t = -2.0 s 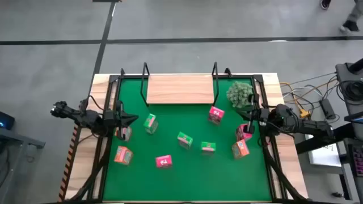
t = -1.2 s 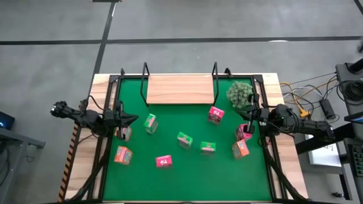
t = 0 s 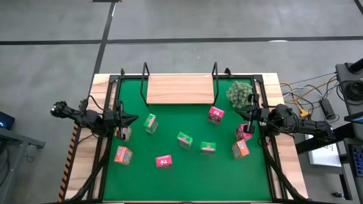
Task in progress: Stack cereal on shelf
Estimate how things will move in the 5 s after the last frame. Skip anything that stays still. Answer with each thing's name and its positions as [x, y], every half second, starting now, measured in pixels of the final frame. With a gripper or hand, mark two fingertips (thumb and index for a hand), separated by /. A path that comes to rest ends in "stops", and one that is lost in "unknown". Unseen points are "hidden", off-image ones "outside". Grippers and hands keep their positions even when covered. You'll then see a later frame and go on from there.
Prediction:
robot's left gripper: [139, 117]/[139, 117] [139, 117]/[139, 117] [139, 117]/[139, 117] [127, 107]/[127, 107] [117, 109]/[117, 109] [146, 117]/[146, 117] [127, 118]/[127, 118] [121, 125]/[126, 126] [117, 125]/[127, 126] [119, 126]/[127, 127] [122, 127]/[127, 128]
robot's right gripper: [231, 112]/[231, 112] [231, 112]/[231, 112] [231, 112]/[231, 112] [231, 111]/[231, 111] [231, 111]/[231, 111] [244, 99]/[244, 99] [254, 94]/[254, 94] [254, 91]/[254, 91] stops

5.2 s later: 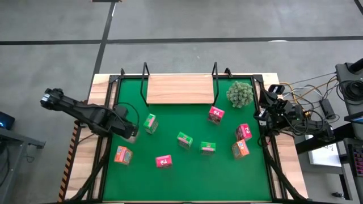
orange cereal box: [130, 133] [151, 124] [165, 103] [166, 83] [163, 71] [161, 71] [159, 73] stops
robot's left gripper: [126, 127]/[131, 128] [145, 116]/[148, 120] [163, 99]/[164, 105] [167, 78]/[167, 83] [163, 65]/[163, 69] [163, 66]/[163, 70] [161, 67]/[161, 71] [160, 71]/[160, 75] [160, 70]/[160, 73] [159, 68]/[159, 73] [159, 67]/[159, 72]

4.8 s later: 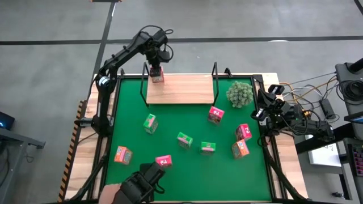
robot's left gripper: [159, 67]/[159, 73] [160, 65]/[160, 71] [170, 69]/[170, 74] [177, 85]/[176, 88] [175, 97]/[174, 101] [170, 112]/[170, 116] [152, 95]/[153, 99] [146, 94]/[148, 98] [149, 95]/[150, 99] stops
robot's right gripper: [251, 90]/[251, 90] [251, 90]/[251, 90] [249, 91]/[249, 91] [248, 95]/[248, 95] [239, 100]/[239, 100] [219, 97]/[219, 97] [207, 104]/[207, 104] [223, 111]/[223, 111] [216, 114]/[218, 111] stops

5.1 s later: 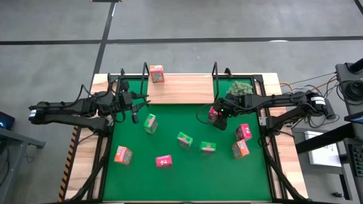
pink cereal box: [215, 115] [206, 108] [197, 102] [188, 87] [181, 75] stops
hand on the right: outside outside outside outside [214, 202]/[209, 190] [214, 193]/[207, 182] [214, 193]/[206, 179] [215, 195]/[207, 180] outside outside outside
robot's right gripper: [215, 117]/[218, 111] [214, 115]/[215, 110] [201, 103]/[203, 98] [189, 86]/[190, 81] [182, 74]/[183, 69] [182, 72]/[182, 68] [182, 74]/[183, 68] [182, 74]/[183, 66] [182, 74]/[182, 66] [184, 86]/[184, 85] [182, 88]/[182, 88]

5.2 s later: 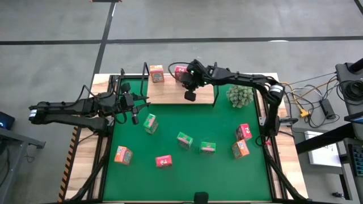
robot's left gripper: [149, 98]/[150, 102] [149, 98]/[150, 102] [149, 98]/[150, 101] [149, 98]/[150, 101] [149, 98]/[150, 101] [149, 98]/[151, 101] [153, 103]/[155, 106] [148, 116]/[150, 119] [147, 116]/[152, 122] [147, 116]/[154, 122] [149, 118]/[154, 123]
robot's right gripper: [182, 85]/[182, 85] [184, 80]/[184, 80] [185, 76]/[185, 75] [186, 75]/[186, 75] [182, 81]/[182, 81] [183, 90]/[183, 90] [191, 103]/[191, 103] [194, 105]/[194, 105] stops

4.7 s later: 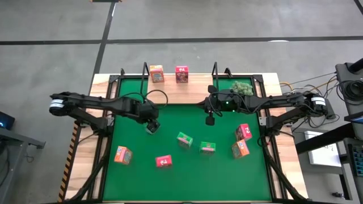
green cereal box: [151, 124] [152, 125] [151, 125] [160, 121] [176, 99] [187, 87] [190, 87] stops
robot's left gripper: [148, 117]/[154, 123] [149, 119]/[154, 123] [150, 119]/[154, 123] [158, 114]/[160, 119] [172, 94]/[174, 100] [185, 82]/[187, 87] [190, 81]/[192, 86] [191, 83]/[193, 89] [191, 83]/[193, 89] [191, 83]/[193, 89] [184, 80]/[187, 87]

